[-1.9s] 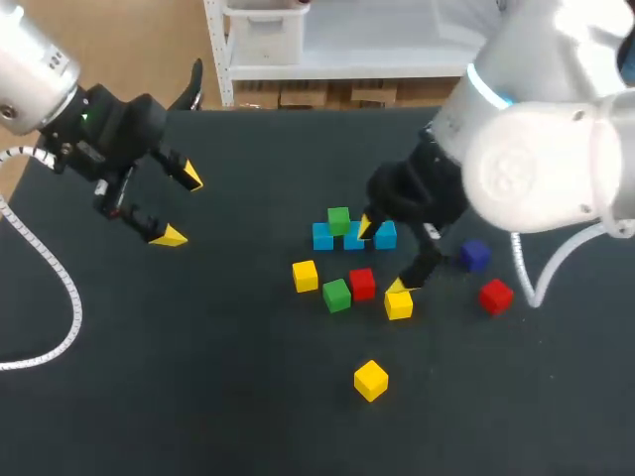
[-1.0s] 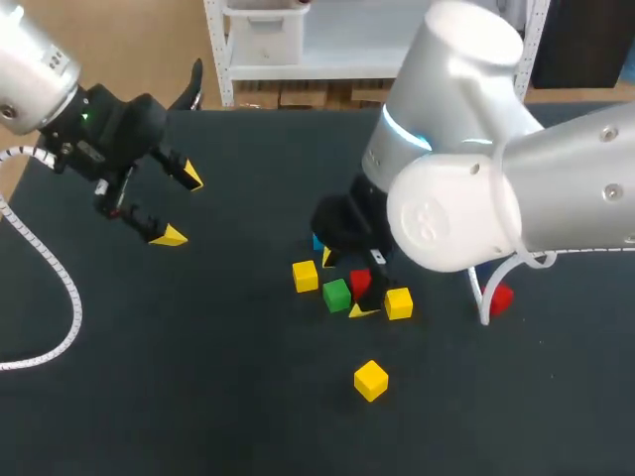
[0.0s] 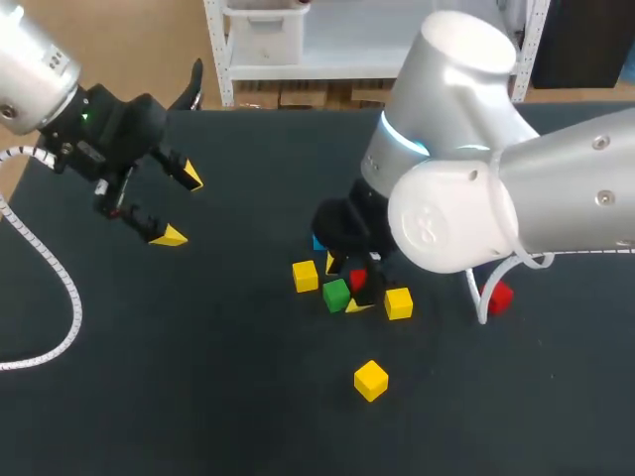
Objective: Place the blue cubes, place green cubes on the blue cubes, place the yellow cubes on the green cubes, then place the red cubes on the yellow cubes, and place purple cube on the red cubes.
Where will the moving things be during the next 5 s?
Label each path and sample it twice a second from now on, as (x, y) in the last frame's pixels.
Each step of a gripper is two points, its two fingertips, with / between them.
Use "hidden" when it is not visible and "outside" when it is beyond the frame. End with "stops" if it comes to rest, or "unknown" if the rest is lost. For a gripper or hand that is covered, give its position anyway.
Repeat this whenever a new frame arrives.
green cube: (336, 296) (333, 294) (348, 272) (383, 255) (394, 252) (393, 251) (388, 227) (375, 216) stops
robot's right gripper: (351, 309)/(333, 273) (342, 300)/(334, 284) (348, 280)/(343, 263) (396, 259)/(391, 242) (400, 260)/(396, 242) (400, 258)/(395, 241) (395, 237)/(393, 221) (381, 225)/(380, 209) stops

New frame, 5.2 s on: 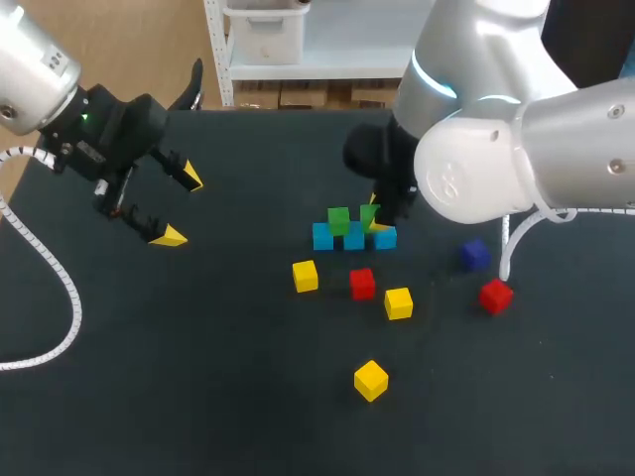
robot's right gripper: (376, 227)/(376, 211) (377, 228)/(376, 212) (377, 228)/(376, 213) (376, 228)/(375, 213) (377, 229)/(376, 213) (377, 234)/(376, 209) (381, 235)/(379, 198) (408, 223)/(409, 180) (471, 224)/(461, 180) (515, 226)/(509, 180) (537, 238)/(532, 192)

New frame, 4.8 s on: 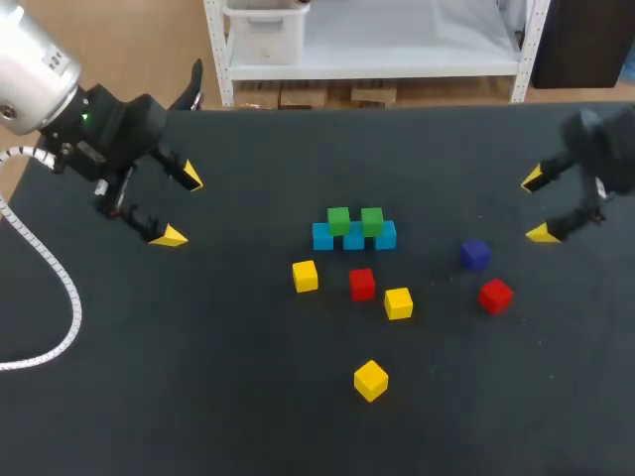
robot's left gripper: (197, 188)/(182, 239) (197, 188)/(182, 239) (199, 190)/(184, 241) (221, 199)/(208, 252) (246, 214)/(233, 268) (266, 226)/(259, 278) (280, 235)/(285, 283) (291, 247)/(299, 293) (295, 246)/(304, 291) (291, 247)/(303, 290) (297, 257)/(306, 294)

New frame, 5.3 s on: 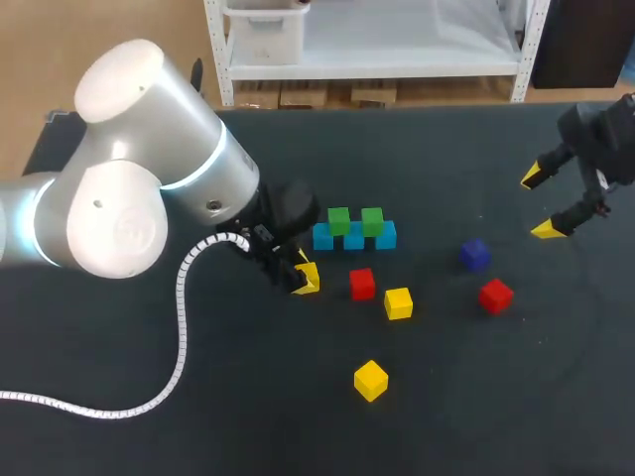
yellow cube: (307, 278) (302, 257) (298, 237) (319, 210) (342, 199) (352, 201) (357, 205) stops
robot's left gripper: (303, 266)/(308, 288) (307, 259)/(311, 275) (294, 226)/(297, 242) (316, 197)/(317, 213) (340, 186)/(340, 202) (354, 190)/(354, 205) (356, 195)/(356, 209) stops

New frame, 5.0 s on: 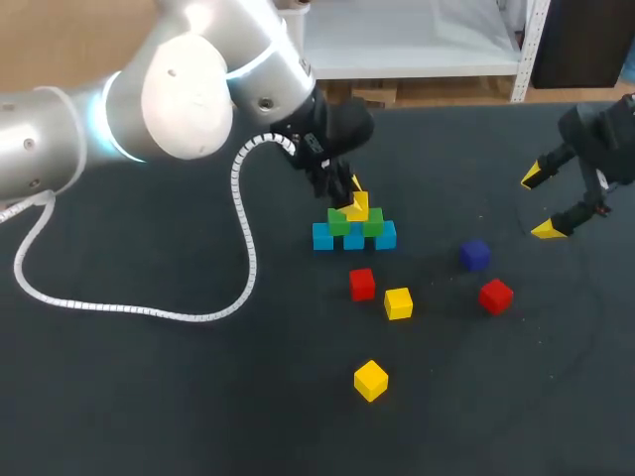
robot's left gripper: (355, 196)/(355, 210) (356, 197)/(356, 211) (355, 197)/(355, 211) (355, 196)/(355, 210) (355, 196)/(355, 209) (355, 196)/(355, 210) (355, 195)/(355, 212) (346, 170)/(348, 210) (322, 183)/(310, 231) (333, 230)/(293, 280) (352, 274)/(307, 320)

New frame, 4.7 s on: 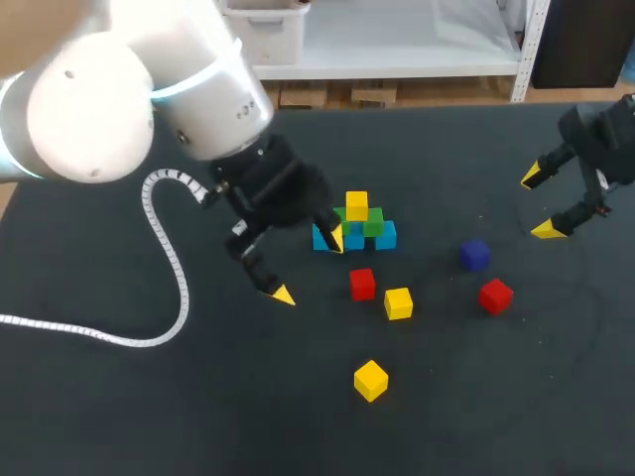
yellow cube: (371, 381) (371, 381) (371, 381) (371, 381) (369, 377) (360, 356) (344, 327) (307, 268) (302, 228) (300, 203) (299, 183)
robot's left gripper: (336, 248)/(292, 296) (367, 295)/(321, 340) (388, 337)/(342, 385) (392, 352)/(347, 397) (389, 361)/(358, 390) (381, 368)/(367, 382) (350, 313)/(342, 330) (303, 256)/(301, 273) (303, 212)/(299, 229) (294, 175)/(291, 191) (302, 177)/(301, 192)

